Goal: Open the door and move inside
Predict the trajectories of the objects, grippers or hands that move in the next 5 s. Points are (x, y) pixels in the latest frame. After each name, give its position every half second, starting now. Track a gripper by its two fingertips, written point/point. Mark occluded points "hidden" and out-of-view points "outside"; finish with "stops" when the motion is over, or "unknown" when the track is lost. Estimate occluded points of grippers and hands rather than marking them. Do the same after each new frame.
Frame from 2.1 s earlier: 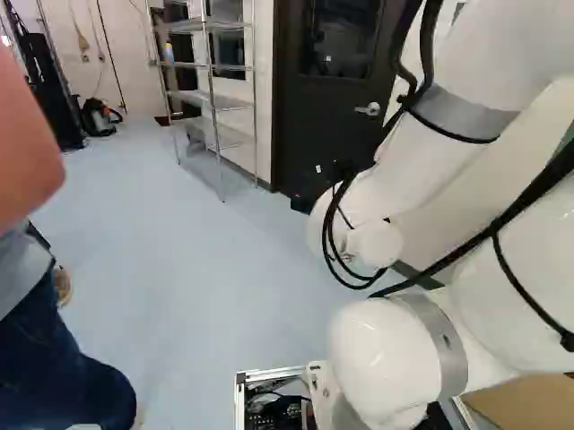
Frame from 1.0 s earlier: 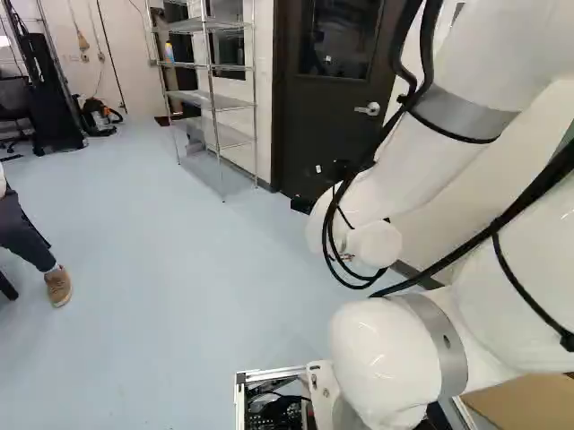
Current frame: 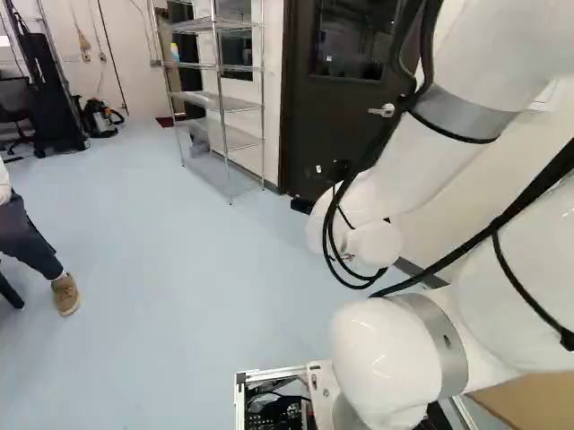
dark door with window: (349, 107) (339, 108) (329, 110) (323, 113) (321, 117) (323, 122) (327, 128) stops
robot's right gripper: (297, 195)/(336, 193) (297, 195)/(336, 193) (297, 195)/(336, 193) (297, 195)/(336, 193) (297, 195)/(336, 193) (297, 195)/(336, 193) (297, 195)/(336, 193) (297, 195)/(336, 193) (297, 191)/(335, 189) (300, 179)/(337, 179) (312, 166)/(349, 170)

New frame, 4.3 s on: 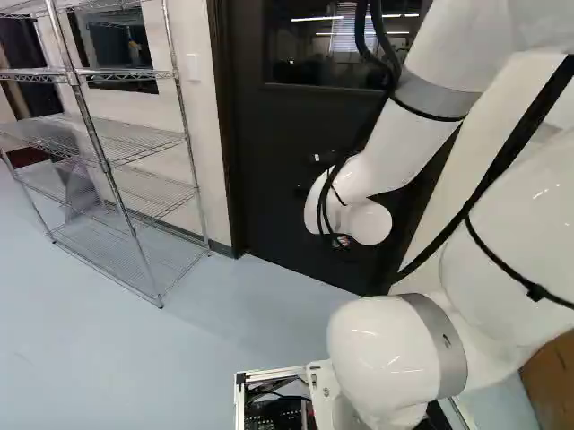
robot's right gripper: (298, 185)/(335, 184) (307, 171)/(344, 173) (320, 159)/(357, 166) (331, 150)/(368, 160) (338, 139)/(375, 152) (342, 126)/(379, 140) (352, 113)/(388, 127) (358, 105)/(394, 116) (359, 105)/(395, 117) (357, 114)/(392, 125) (359, 124)/(393, 135)

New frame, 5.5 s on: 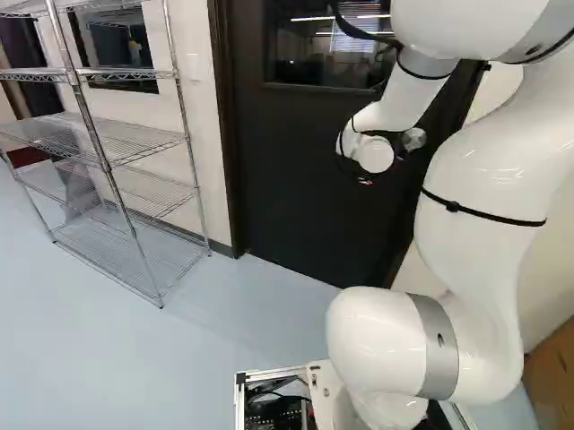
robot's right gripper: (360, 135)/(394, 146) (363, 147)/(398, 159) (362, 151)/(397, 163) (361, 151)/(395, 163) (360, 146)/(395, 158) (361, 136)/(397, 148) (363, 126)/(399, 139) (363, 116)/(399, 128) (360, 113)/(394, 125) (362, 113)/(396, 125) (361, 122)/(395, 133)

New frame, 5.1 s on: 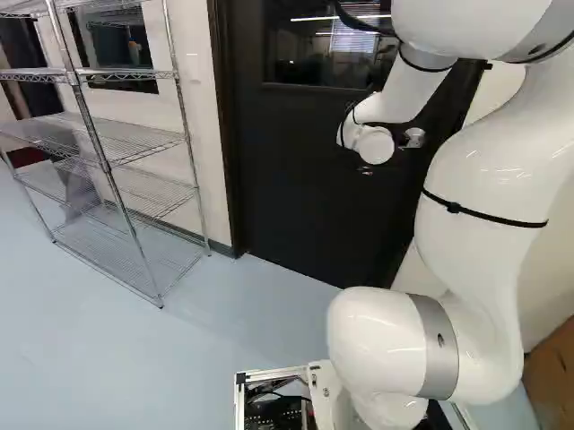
dark door with window: (328, 131) (328, 131) (328, 130) (328, 129) (327, 127) (325, 125) (320, 122) stops
robot's right gripper: (361, 124)/(394, 135) (360, 133)/(393, 145) (359, 141)/(391, 152) (355, 142)/(385, 152) (350, 138)/(379, 148) (345, 134)/(372, 143) (342, 130)/(369, 137) (342, 129)/(368, 136) (347, 132)/(374, 139) (348, 134)/(376, 142) (344, 137)/(374, 144)

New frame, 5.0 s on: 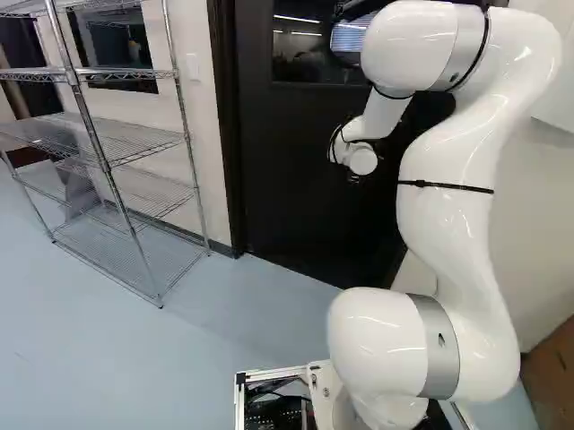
dark door with window: (317, 120) (317, 120) (317, 120) (317, 120) (316, 120) (314, 121) (311, 122) (306, 123) (300, 125) (284, 129) (269, 133)
robot's right gripper: (344, 137)/(374, 144) (342, 141)/(374, 147) (343, 145)/(376, 152) (347, 151)/(382, 158) stops

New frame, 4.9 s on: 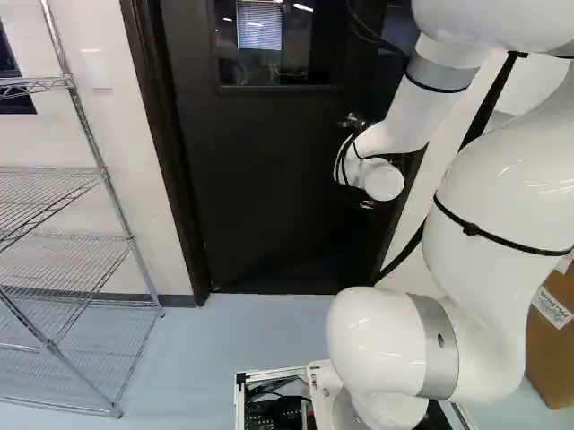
dark door with window: (271, 132) (263, 136) (256, 140) (240, 145) (231, 149) (236, 152) (240, 155) stops
robot's right gripper: (349, 153)/(385, 161) (349, 153)/(385, 161) (349, 153)/(385, 161) (349, 153)/(385, 161) (349, 153)/(385, 161) (349, 153)/(385, 161) (349, 153)/(385, 161) (349, 153)/(385, 161) (346, 153)/(382, 161) (343, 153)/(379, 160) (338, 151)/(373, 160)

